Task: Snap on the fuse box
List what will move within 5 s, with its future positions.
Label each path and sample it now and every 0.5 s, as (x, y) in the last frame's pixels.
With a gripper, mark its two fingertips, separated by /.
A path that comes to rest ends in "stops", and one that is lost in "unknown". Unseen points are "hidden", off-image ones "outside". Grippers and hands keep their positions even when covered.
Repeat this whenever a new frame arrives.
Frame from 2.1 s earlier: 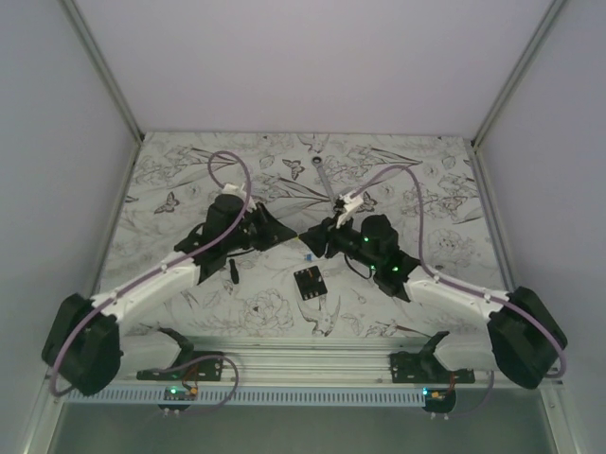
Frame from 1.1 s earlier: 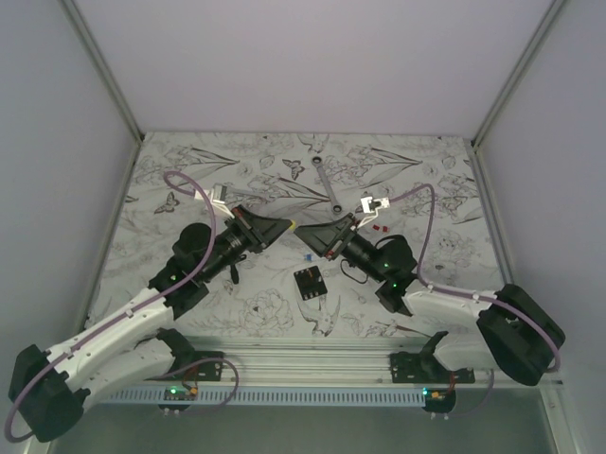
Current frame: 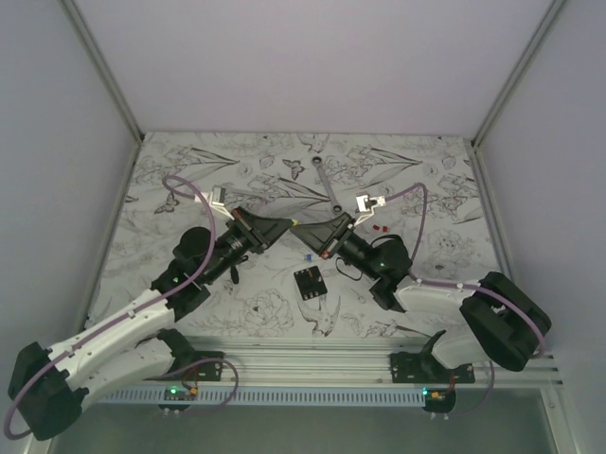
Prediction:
yellow blade fuse: (294, 222) (300, 231) (311, 242) hidden hidden hidden hidden hidden hidden hidden hidden
robot's left gripper: (291, 220)/(291, 220) (275, 231)/(283, 228) (244, 252)/(266, 251) (222, 263)/(254, 260) (203, 265)/(237, 259) (198, 267)/(231, 259) stops
robot's right gripper: (291, 228)/(291, 228) (298, 234)/(298, 234) (316, 252)/(316, 252) (319, 279)/(319, 278) (318, 286)/(318, 286) stops

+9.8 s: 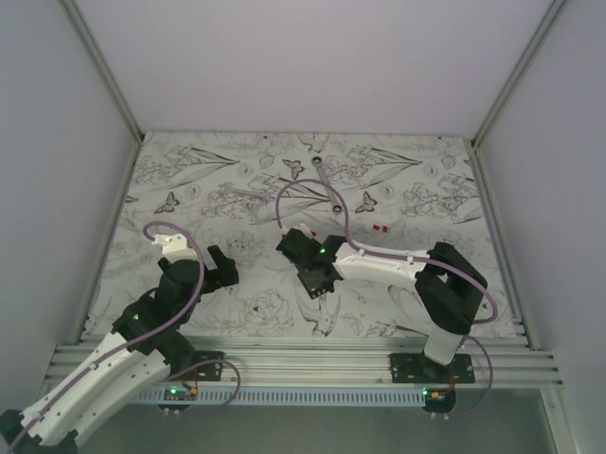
black fuse box: (316, 282) (318, 281) (321, 281) (324, 281) stops
robot's right gripper: (317, 281)/(317, 281) (322, 280)/(322, 280) (326, 279)/(327, 279) (327, 279)/(328, 279) (333, 279)/(333, 279) stops

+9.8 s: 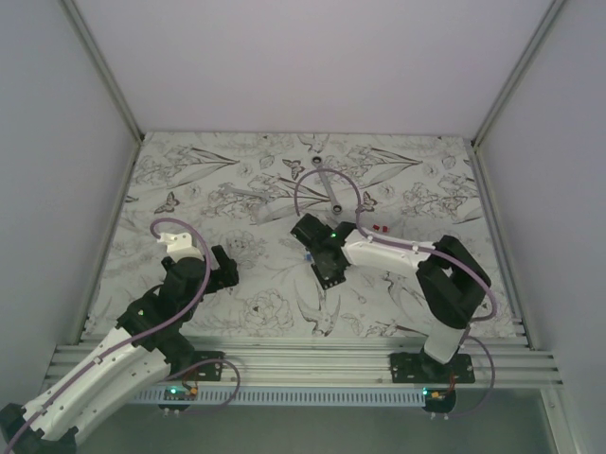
black fuse box: (329, 272) (332, 277) (337, 282) (340, 285) (340, 285) (340, 285) (340, 285) (339, 283) stops
robot's left gripper: (200, 269)/(233, 262) (200, 269)/(233, 261) (200, 269)/(233, 261) (200, 269)/(233, 261) (200, 269)/(233, 261) (200, 269)/(233, 261) (200, 269)/(233, 261) (200, 269)/(233, 261) (200, 269)/(233, 261) (201, 269)/(234, 262) (215, 266)/(249, 262)
robot's right gripper: (334, 274)/(334, 274) (333, 273)/(333, 273) (343, 286)/(345, 284) (339, 289)/(346, 285) (342, 287)/(346, 284) (342, 285)/(346, 283) (343, 283)/(343, 283) (344, 284)/(344, 284) (341, 279)/(341, 279) (332, 270)/(345, 264) (368, 236)/(388, 234)

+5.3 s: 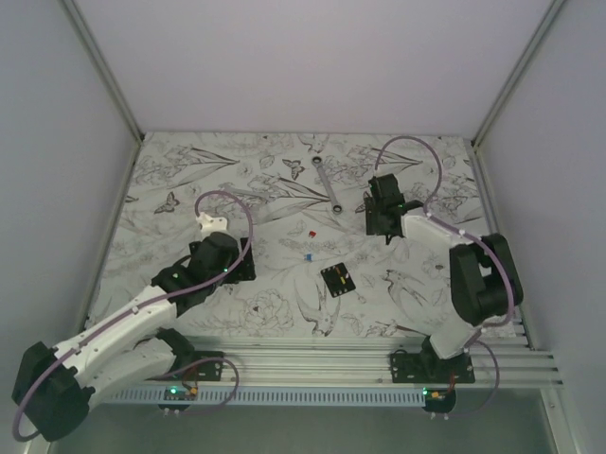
robot's left gripper: (218, 266)/(252, 263) (218, 265)/(252, 262) (218, 264)/(251, 261) (219, 265)/(253, 262) (238, 261)/(268, 256) (236, 260)/(267, 255) (233, 258)/(264, 253) (233, 258)/(264, 253) (232, 258)/(264, 253) (238, 259)/(268, 255) (269, 247)/(298, 245)
robot's right gripper: (373, 230)/(389, 229) (373, 223)/(382, 223) (372, 225)/(380, 226) (371, 225)/(377, 225) (362, 222)/(370, 223) (361, 222)/(373, 223) (362, 222)/(373, 224) (363, 225)/(373, 226) (364, 226)/(371, 227) (365, 232)/(370, 232) (353, 224)/(358, 225)

